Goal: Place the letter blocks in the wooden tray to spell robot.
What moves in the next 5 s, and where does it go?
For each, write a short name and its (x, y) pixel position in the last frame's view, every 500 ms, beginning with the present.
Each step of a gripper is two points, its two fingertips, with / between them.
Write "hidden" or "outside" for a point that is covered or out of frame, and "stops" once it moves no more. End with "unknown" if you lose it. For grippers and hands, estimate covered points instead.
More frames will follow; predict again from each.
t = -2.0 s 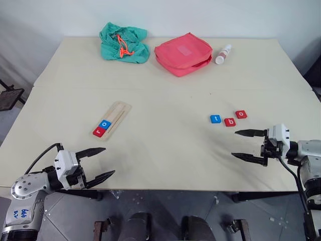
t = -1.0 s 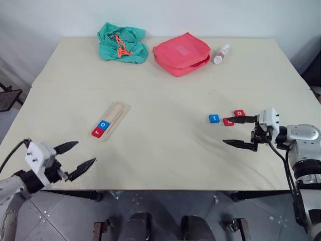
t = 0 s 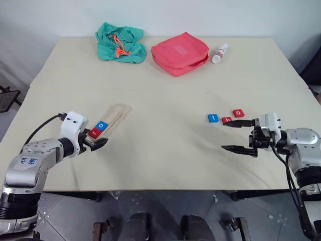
wooden tray: (109, 124) (111, 123) (109, 123) (112, 126) (128, 130) (127, 130) (128, 130) (128, 130) (128, 130) (130, 130) (134, 130)
red letter r block: (95, 133) (95, 130) (95, 132) (100, 135) (114, 137) (114, 136) (114, 136) (115, 136) (114, 136) (116, 136) (119, 137)
blue letter o block: (101, 126) (103, 125) (102, 126) (107, 129) (121, 131) (121, 131) (122, 131) (122, 131) (122, 131) (124, 131) (128, 132)
left gripper: (91, 131)/(108, 139) (93, 128)/(109, 136) (93, 130)/(106, 137) (100, 133)/(111, 141) (123, 135)/(132, 146) (120, 128)/(132, 139) (111, 124)/(124, 138) (108, 128)/(121, 143) (110, 132)/(122, 146) (111, 132)/(122, 146) (115, 132)/(125, 147)
right gripper: (223, 124)/(221, 147) (224, 125)/(223, 147) (225, 125)/(223, 147) (225, 126)/(223, 148) (226, 126)/(224, 149) (229, 129)/(226, 151) (229, 124)/(225, 147) (227, 126)/(224, 148) (227, 133)/(224, 155) stops

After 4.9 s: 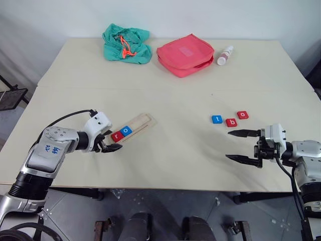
wooden tray: (132, 130) (147, 135) (172, 142) (184, 148) (188, 151) (189, 155) stops
red letter r block: (117, 137) (130, 139) (152, 143) (163, 146) (166, 149) (168, 152) stops
blue letter o block: (126, 131) (140, 135) (164, 141) (175, 146) (179, 149) (179, 152) stops
left gripper: (112, 132)/(123, 146) (127, 133)/(134, 150) (152, 136)/(154, 155) (164, 139)/(164, 158) (168, 141)/(168, 161) (170, 144)/(170, 165) (171, 96)/(176, 123) (150, 111)/(153, 137) (141, 131)/(141, 158) (137, 137)/(137, 163) (140, 134)/(140, 160)
right gripper: (228, 133)/(225, 155) (229, 132)/(226, 154) (233, 138)/(231, 161) (238, 143)/(235, 167) (242, 145)/(238, 168) (243, 143)/(238, 166) (251, 137)/(240, 157) (255, 132)/(237, 145) (254, 135)/(235, 145) (258, 136)/(237, 144) (252, 123)/(231, 130)

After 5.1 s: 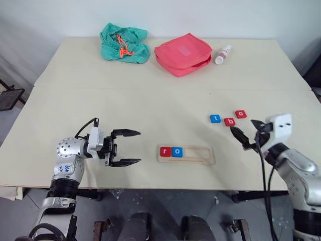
red letter b block: (229, 122) (228, 122) (226, 120) (232, 138) (236, 150) (236, 151) (236, 151) (236, 151) (224, 149) (197, 148) (189, 149)
left gripper: (141, 133)/(141, 160) (144, 138)/(144, 165) (144, 140)/(144, 168) (143, 135)/(143, 162) (143, 134)/(144, 160) (144, 135)/(144, 162) (142, 140)/(142, 169) (139, 145)/(140, 173) (139, 143)/(140, 172) stops
right gripper: (250, 120)/(230, 127) (239, 119)/(219, 124) (232, 119)/(221, 121) (238, 137)/(226, 138) (243, 149)/(229, 149) (247, 147)/(228, 149) (244, 138)/(233, 156) (235, 139)/(234, 158) (224, 143)/(223, 154) (197, 143)/(196, 154) (189, 144)/(188, 155)

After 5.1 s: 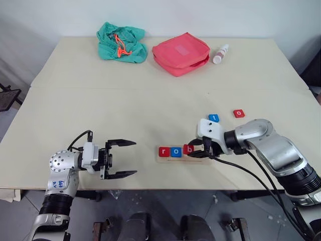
right gripper: (188, 144)/(187, 155) (188, 140)/(187, 162) (197, 145)/(195, 158) (194, 147)/(193, 153) (191, 150)/(191, 152) (222, 137)/(213, 144) (256, 128)/(237, 137) (266, 130)/(245, 135) (262, 123)/(241, 128) (253, 107)/(233, 111) (244, 110)/(230, 113)

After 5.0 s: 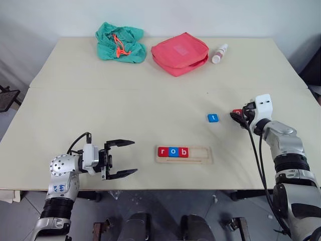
red letter o block: (238, 113) (239, 125) (235, 152) (234, 152) (234, 153) (233, 152) (222, 144) (203, 146) (197, 150) (197, 152) (197, 153)
left gripper: (135, 143)/(138, 170) (136, 142)/(138, 168) (138, 140)/(139, 166) (140, 141)/(141, 168) (141, 143)/(143, 171) (140, 144)/(144, 172) (140, 143)/(144, 171) (140, 142)/(143, 170) (140, 141)/(144, 169) (141, 139)/(144, 166) (142, 136)/(145, 163)
right gripper: (244, 110)/(230, 113) (246, 123)/(233, 125) (241, 150)/(228, 151) (241, 146)/(228, 155) (240, 143)/(231, 161) (234, 143)/(233, 161) (222, 139)/(221, 150) (203, 140)/(202, 152) (199, 144)/(198, 155) (203, 144)/(201, 155) (206, 145)/(204, 156)

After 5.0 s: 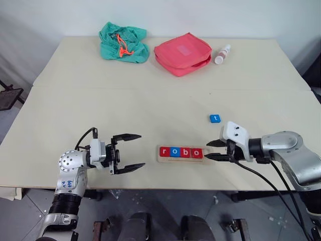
blue letter t block: (215, 118) (217, 119) (216, 119) (216, 119) (217, 119) (215, 119) (214, 118) (214, 119) (222, 128) (229, 146) (228, 146)
left gripper: (142, 136)/(145, 163) (139, 141)/(143, 168) (138, 141)/(142, 168) (138, 140)/(142, 167) (138, 138)/(142, 164) (137, 138)/(141, 165) (136, 139)/(139, 166) (135, 139)/(138, 166) (137, 137)/(140, 164) stops
right gripper: (206, 145)/(204, 156) (201, 150)/(200, 152) (201, 150)/(201, 152) (206, 151)/(206, 153) (204, 148)/(204, 150) (211, 136)/(207, 138) (215, 125)/(206, 126) (220, 117)/(206, 119) (228, 127)/(215, 128) (235, 143)/(222, 145) (233, 137)/(221, 151)

